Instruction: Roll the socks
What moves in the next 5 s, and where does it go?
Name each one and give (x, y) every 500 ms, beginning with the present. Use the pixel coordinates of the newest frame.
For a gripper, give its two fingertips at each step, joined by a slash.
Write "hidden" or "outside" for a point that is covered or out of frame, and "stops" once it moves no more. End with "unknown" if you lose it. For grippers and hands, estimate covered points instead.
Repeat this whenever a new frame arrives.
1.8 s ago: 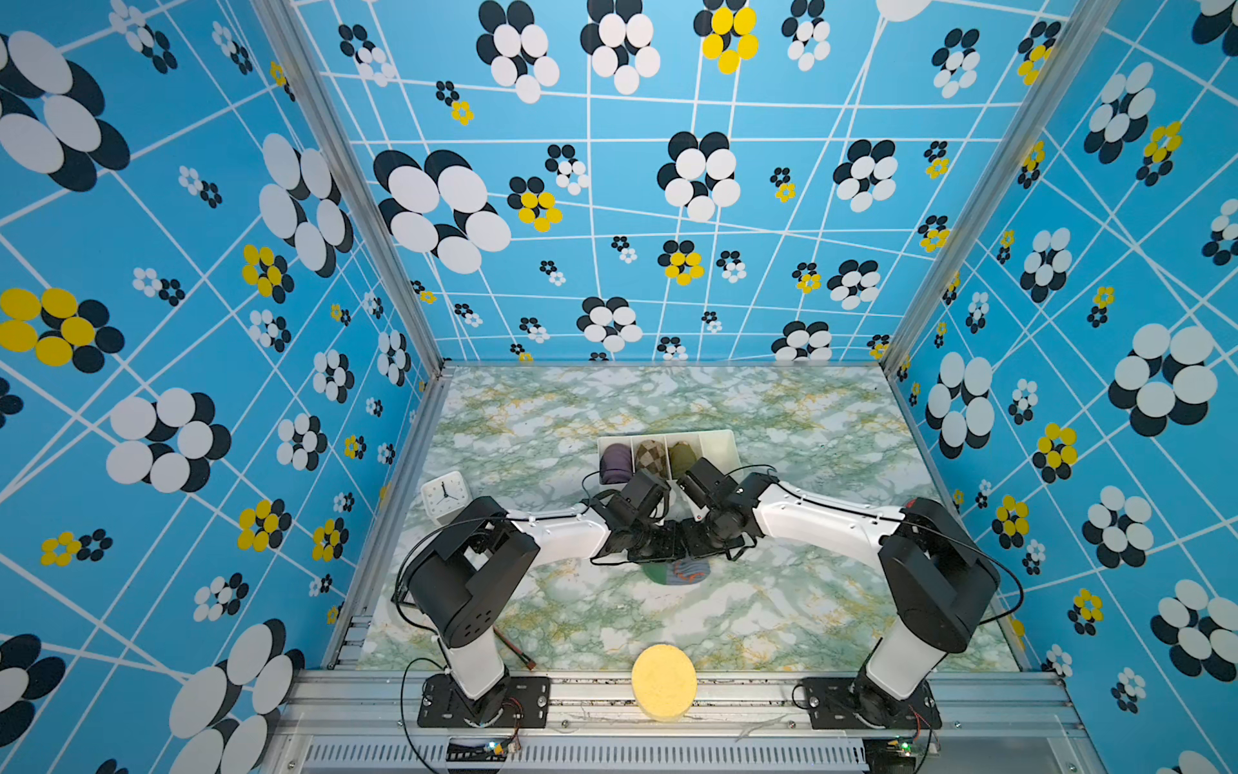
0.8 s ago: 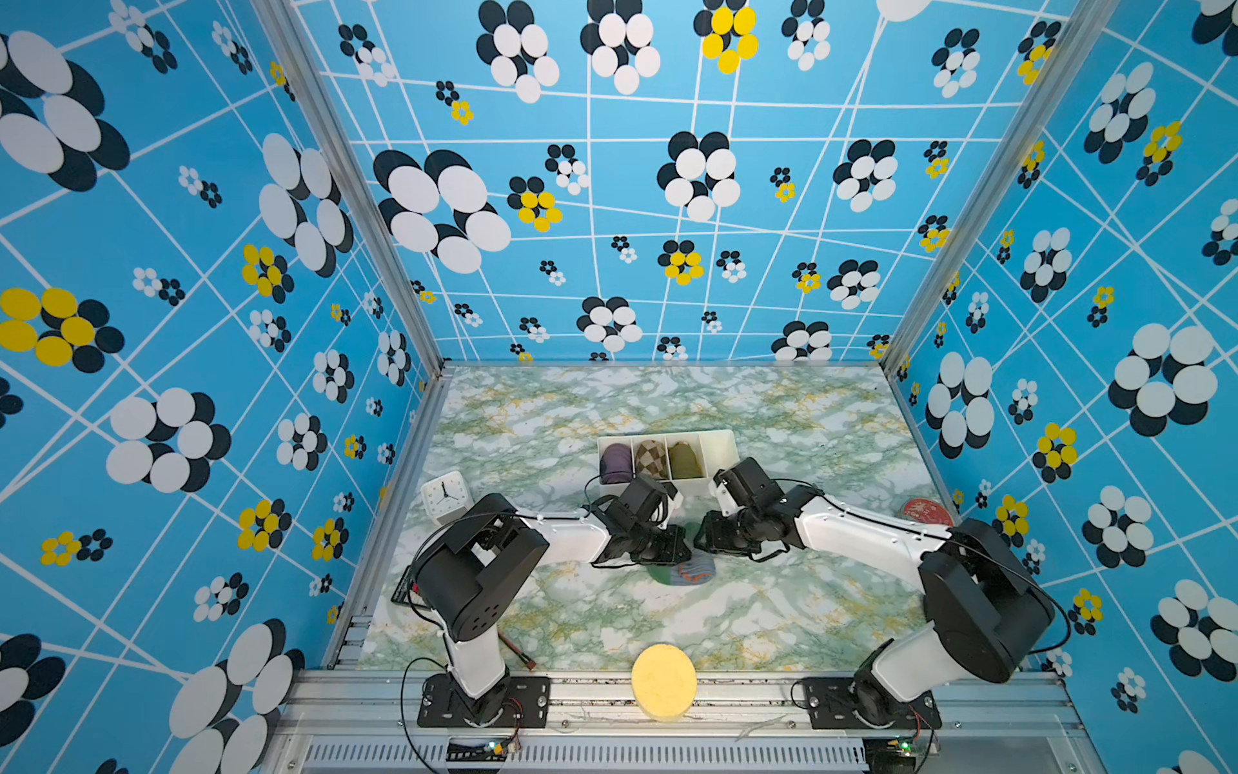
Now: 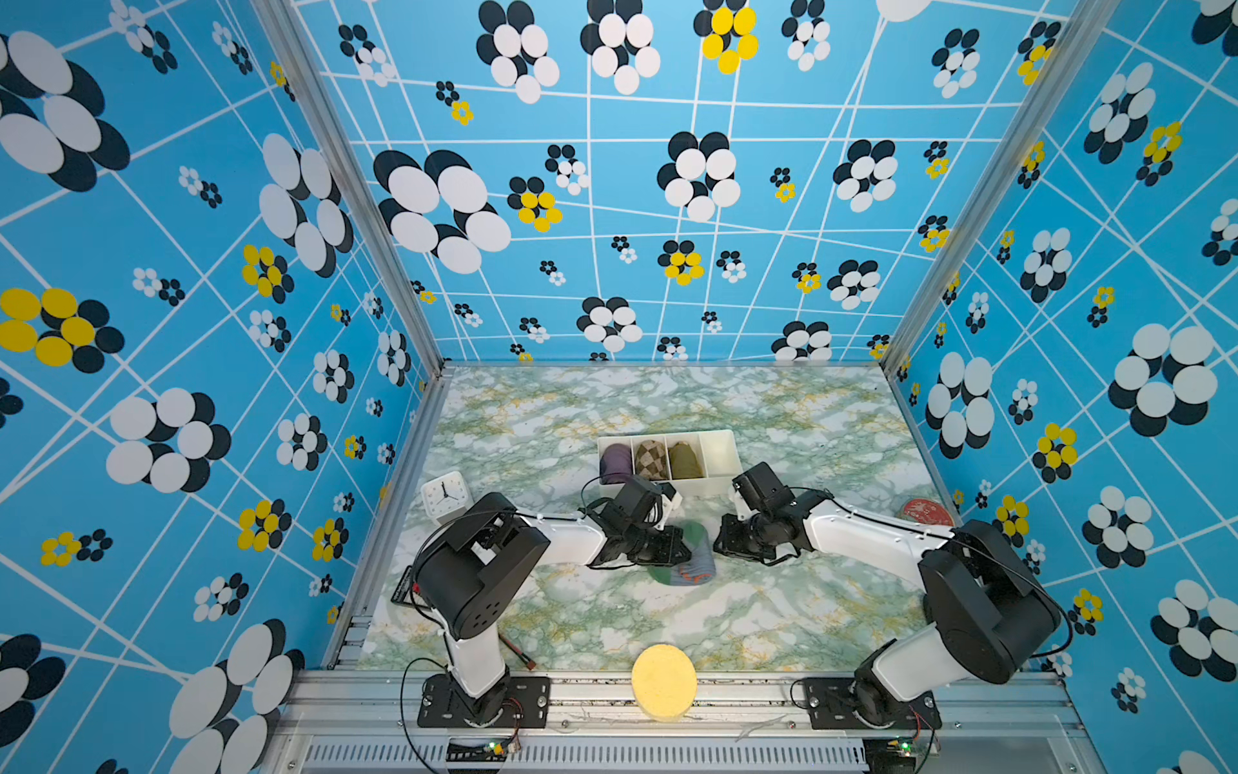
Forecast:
robot's left gripper: (688, 559)/(688, 559) (687, 558)/(687, 558) (676, 563)/(676, 563) (675, 563)/(675, 563) (674, 563)/(674, 563) (671, 563)/(671, 563) (669, 563)/(670, 563) (658, 561)/(659, 561) (641, 556)/(643, 556) (659, 551)/(661, 551) (676, 553)/(677, 553)
robot's right gripper: (715, 548)/(726, 550) (707, 545)/(717, 548) (693, 544)/(703, 546) (683, 550)/(694, 552) stops

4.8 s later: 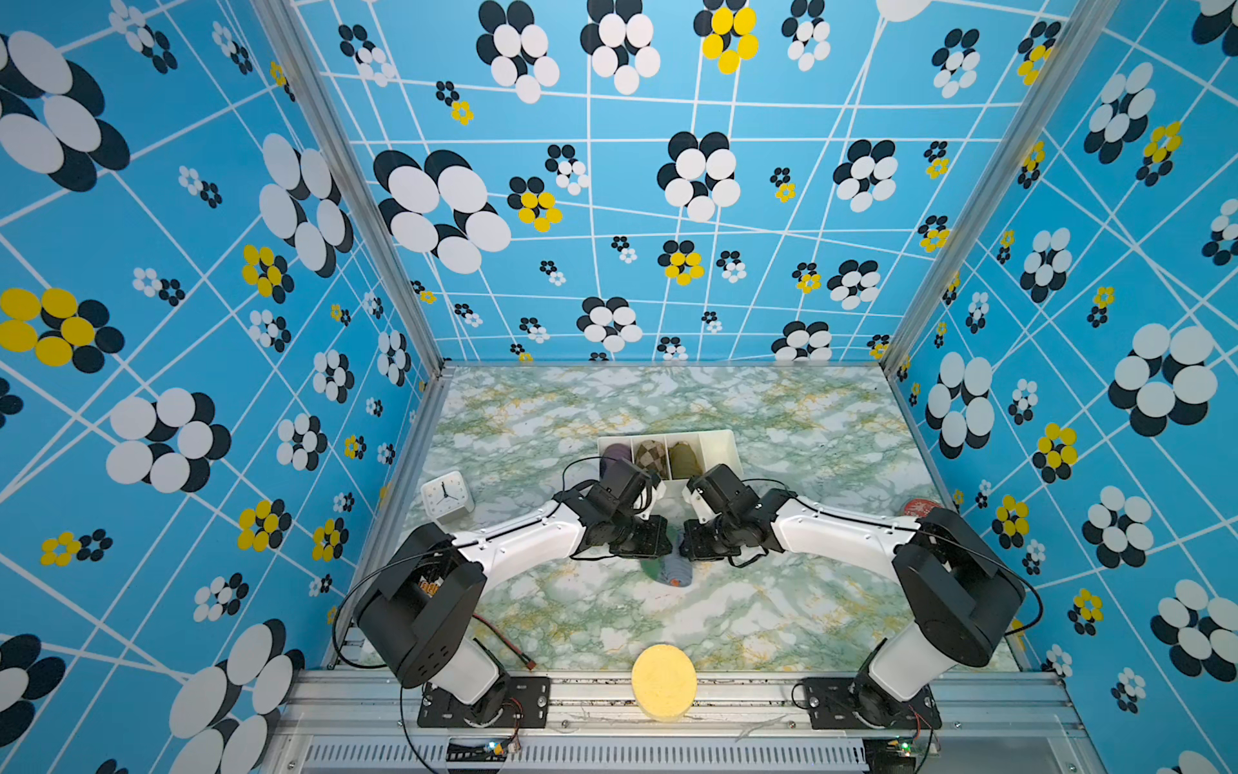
robot's left gripper: (670, 550)/(672, 550) (680, 558)/(681, 558) (678, 567)/(678, 567) (680, 569)/(680, 569) (673, 566)/(673, 566) (669, 564)/(669, 564) (669, 564)/(669, 564) (668, 564)/(668, 564) (669, 564)/(669, 564) (658, 559)/(660, 558) (644, 558)/(646, 558)

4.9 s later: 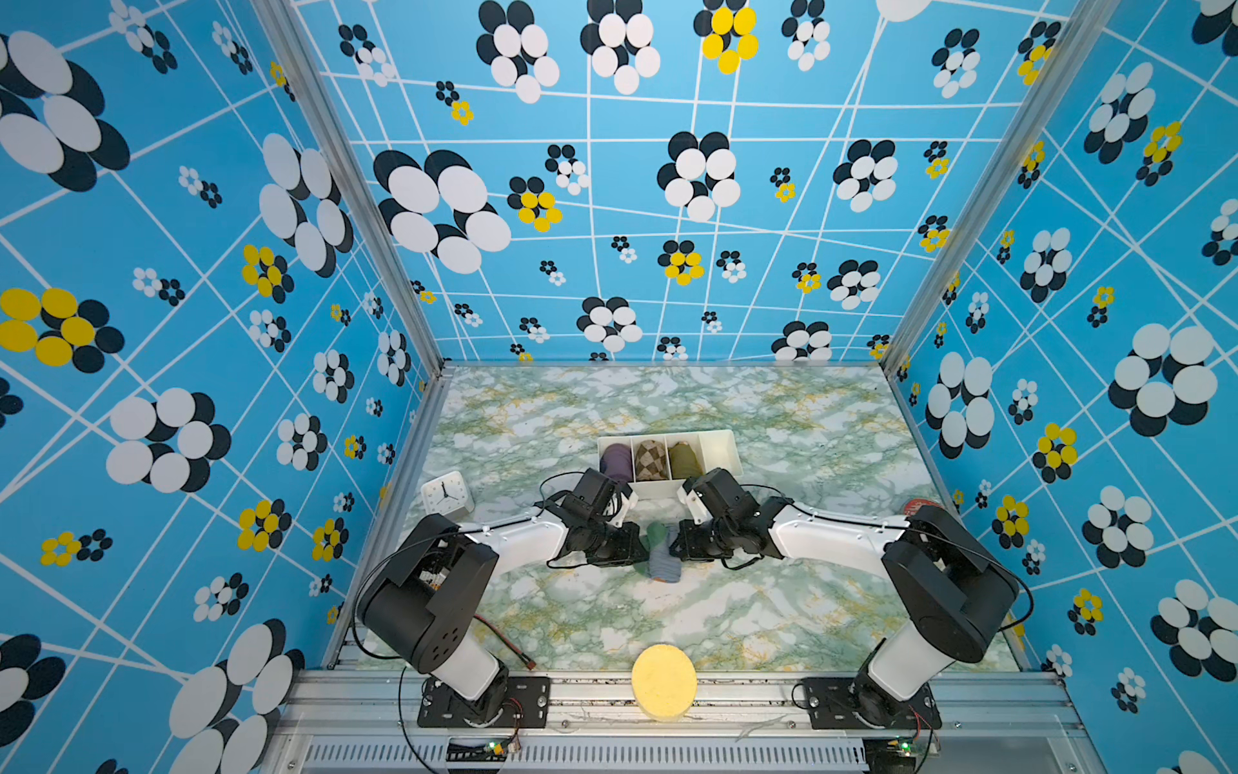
robot's right gripper: (672, 551)/(673, 551) (673, 552)/(675, 552) (674, 552)/(675, 552) (674, 552)/(675, 552) (674, 551)/(675, 551) (667, 550)/(678, 550) (675, 545)/(689, 548) stops

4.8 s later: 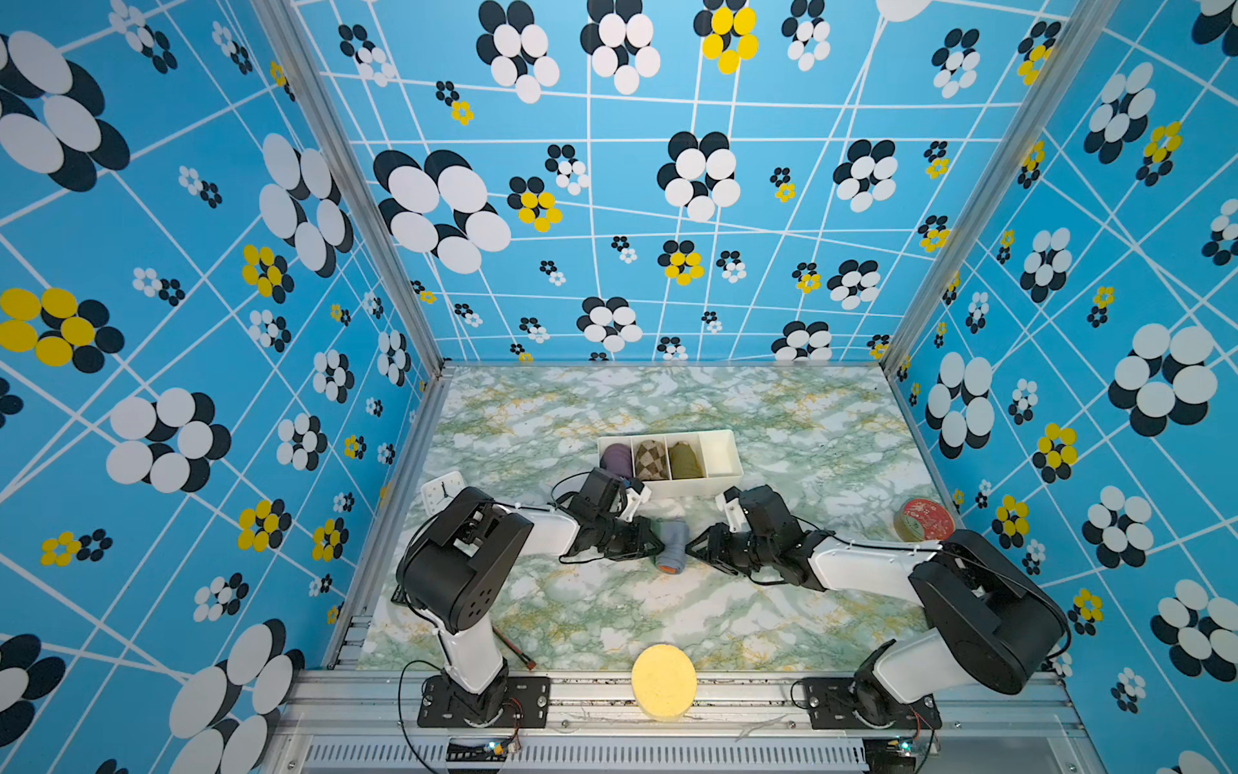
robot's left gripper: (662, 551)/(662, 551) (662, 551)/(662, 551) (661, 552)/(661, 552) (660, 552)/(660, 552) (659, 553)/(659, 553) (658, 553)/(659, 553) (645, 551)/(647, 550) (642, 550)/(644, 550) (629, 549)/(634, 549) (622, 539)/(623, 539) (650, 544)/(650, 544)
robot's right gripper: (686, 549)/(696, 554) (677, 544)/(687, 550) (667, 541)/(678, 547) (660, 540)/(671, 546) stops

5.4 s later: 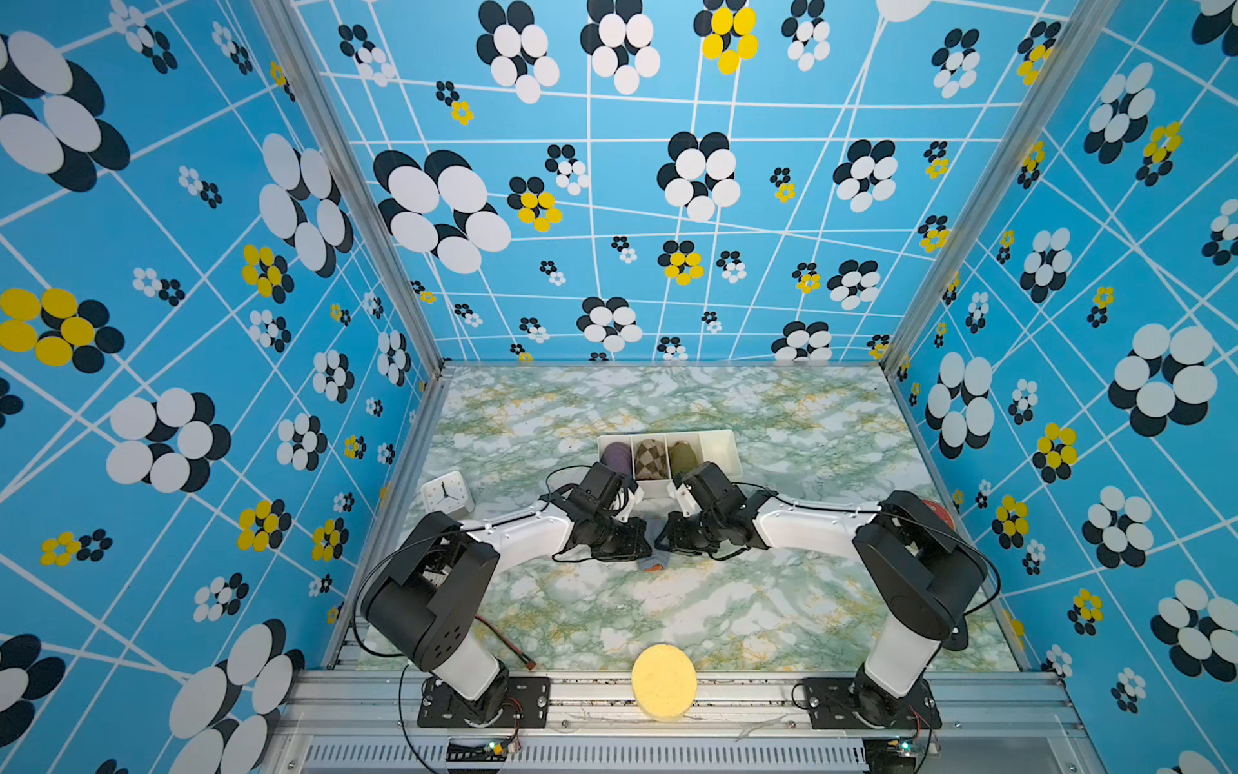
robot's right gripper: (658, 546)/(663, 547) (658, 546)/(665, 547) (663, 547)/(681, 549) (669, 546)/(690, 551) (666, 541)/(687, 547) (653, 538)/(675, 543) (647, 535)/(671, 539) (646, 537)/(671, 539) (645, 539)/(667, 539) (648, 540)/(658, 540) (649, 539)/(655, 539)

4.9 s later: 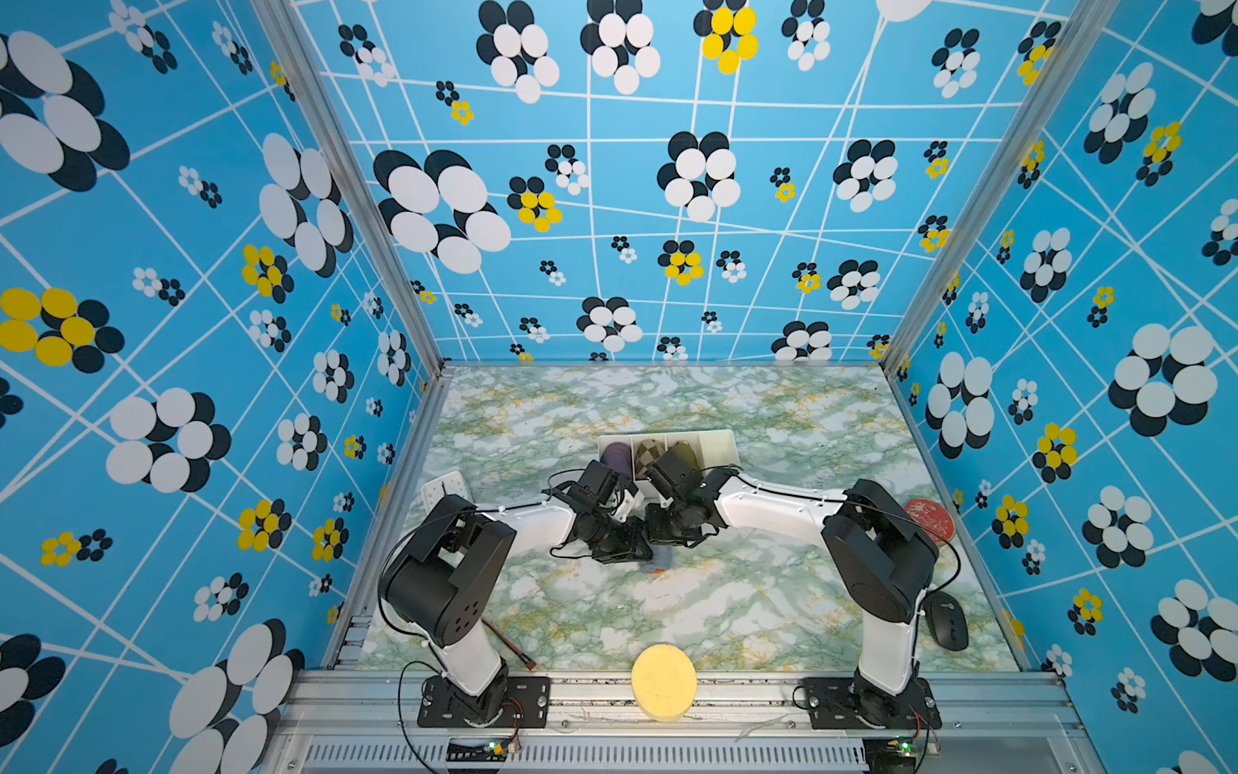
grey-blue and green sock: (654, 544) (644, 551) (678, 511) (709, 473) (716, 451) stops
robot's left gripper: (652, 557)/(652, 557) (635, 539)/(637, 539) (604, 499)/(607, 499) (592, 490)/(595, 489) (586, 488)/(589, 487) (581, 486)/(584, 485) (579, 489)/(582, 487) stops
robot's right gripper: (650, 539)/(655, 540) (639, 544)/(645, 544) (667, 519)/(672, 518) (709, 459)/(715, 459) (713, 440)/(719, 441) (714, 444)/(720, 444) (721, 449)/(726, 450) (719, 448)/(724, 448) (713, 457)/(718, 457) stops

